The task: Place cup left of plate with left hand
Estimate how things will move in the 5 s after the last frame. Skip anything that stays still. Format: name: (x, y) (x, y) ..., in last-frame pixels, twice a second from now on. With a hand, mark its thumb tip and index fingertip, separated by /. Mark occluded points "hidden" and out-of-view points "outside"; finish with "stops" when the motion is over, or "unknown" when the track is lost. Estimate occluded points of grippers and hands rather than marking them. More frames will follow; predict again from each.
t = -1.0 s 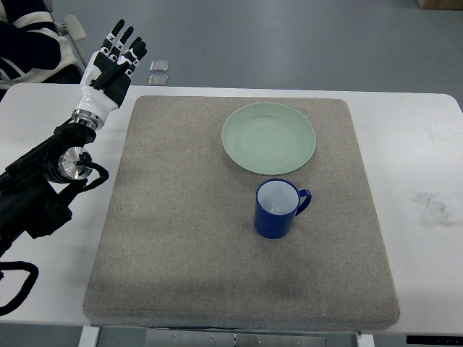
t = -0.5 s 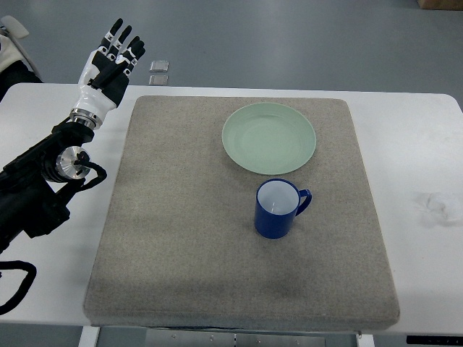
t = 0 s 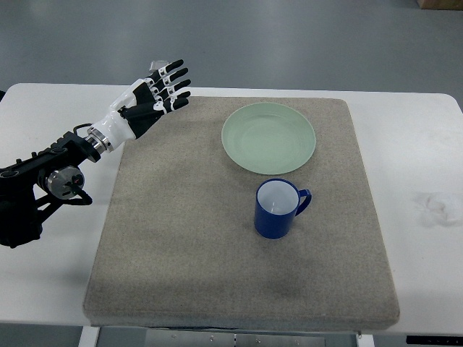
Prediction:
blue mug with white interior: (279, 208) (279, 208) (279, 208) (279, 208) (279, 208) (279, 208) (280, 211) (281, 214) (280, 217) (270, 191) (226, 139)
black and white five-fingered robot hand: (187, 102)/(182, 61) (184, 157)/(198, 110) (206, 181)/(228, 130) (216, 206)/(244, 154) (234, 214)/(263, 163) (252, 223)/(282, 171) (263, 229)/(294, 177) (268, 232)/(299, 182) (272, 228)/(298, 190) (264, 198)/(285, 164) (223, 144)/(235, 110)

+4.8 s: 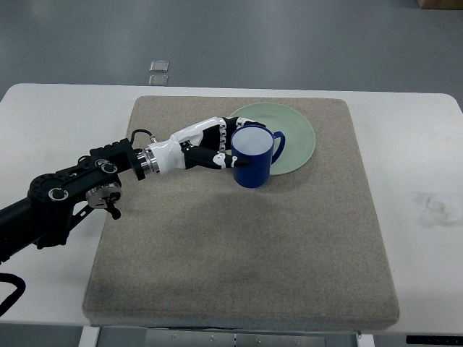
blue mug with white interior: (254, 155) (184, 114) (176, 119) (169, 125) (164, 132) stops
black and white five-fingered robot hand: (249, 162)/(265, 127) (184, 116)/(188, 83) (177, 122)/(180, 89) (170, 128)/(172, 95) (171, 133)/(169, 94) (164, 129)/(159, 87) (141, 110)/(134, 67) (115, 73)/(98, 36) (115, 52)/(93, 28) (128, 46)/(106, 32) (133, 36)/(112, 20)

